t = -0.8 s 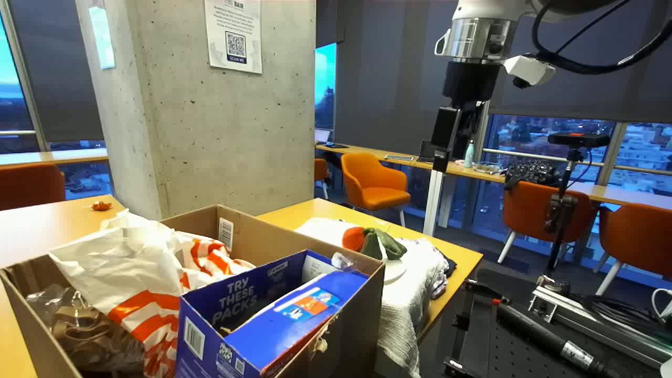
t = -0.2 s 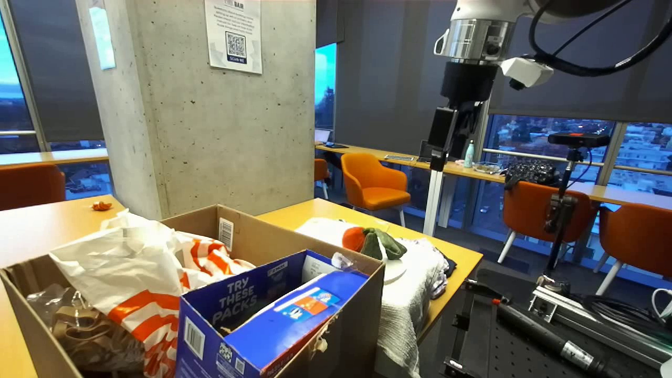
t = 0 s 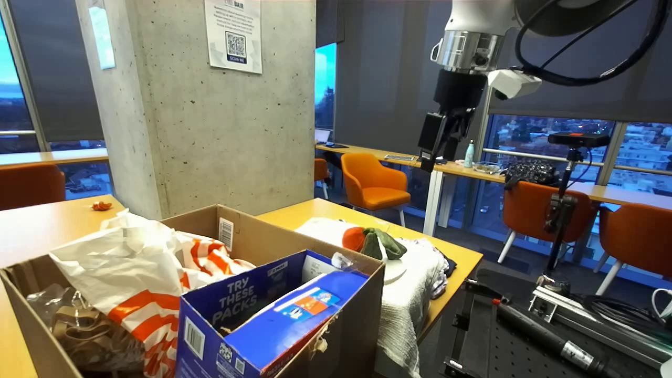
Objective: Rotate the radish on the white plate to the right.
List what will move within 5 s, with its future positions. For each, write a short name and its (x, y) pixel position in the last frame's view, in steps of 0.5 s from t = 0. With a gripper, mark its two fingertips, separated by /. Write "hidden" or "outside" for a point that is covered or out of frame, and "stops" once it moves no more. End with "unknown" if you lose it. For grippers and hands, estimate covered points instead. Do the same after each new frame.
gripper: (447, 158)/(427, 170) (420, 176)/(397, 181) (388, 197)/(364, 197) (376, 211)/(351, 213) (375, 230)/(349, 234) (375, 238)/(352, 245) (373, 247)/(362, 252) (373, 249)/(369, 250) (384, 243)/(380, 244) (385, 242)/(381, 243) (382, 236)/(378, 236)

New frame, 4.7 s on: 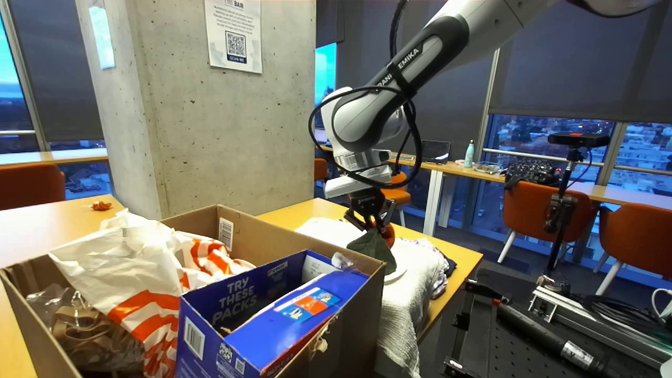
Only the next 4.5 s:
red plush radish with green leaves: (376, 244) (370, 239) (363, 235) (358, 231) (357, 232) (360, 239) stops
gripper: (383, 241)/(379, 241) (382, 236)/(379, 236) (373, 232)/(370, 232) (367, 230)/(364, 229) (367, 233)/(364, 232) (369, 243)/(366, 242) (375, 246)/(360, 240) (377, 227)/(354, 217) (385, 189)/(358, 178) (395, 175)/(362, 165)

